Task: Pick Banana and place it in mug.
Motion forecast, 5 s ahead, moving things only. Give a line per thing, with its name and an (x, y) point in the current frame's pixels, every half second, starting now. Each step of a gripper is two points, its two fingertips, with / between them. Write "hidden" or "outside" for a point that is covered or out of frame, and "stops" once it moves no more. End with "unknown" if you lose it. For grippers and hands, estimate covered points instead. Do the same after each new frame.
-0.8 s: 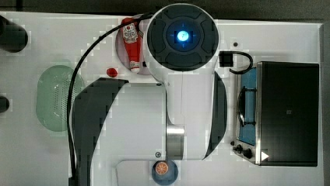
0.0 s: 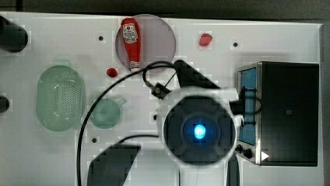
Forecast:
peeled yellow banana: hidden hidden hidden hidden hidden hidden (176, 100) (152, 105) (121, 111) (102, 114) (111, 116)
gripper: (194, 117)/(166, 96) (191, 103)/(165, 96) (185, 97)/(162, 101) (177, 106)/(157, 114) (177, 110)/(166, 115) (179, 107)/(172, 109) (192, 92)/(183, 95) (172, 106)/(161, 107) (111, 116)/(98, 116) (97, 121)/(87, 119) (111, 125)/(96, 120)

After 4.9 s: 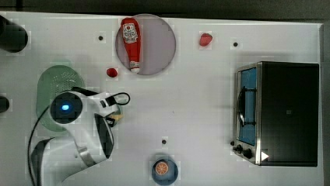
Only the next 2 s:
gripper: (106, 121)/(91, 117) (117, 119)/(95, 111) (125, 113)/(100, 103) (189, 102)/(162, 77) (216, 125)/(190, 95)

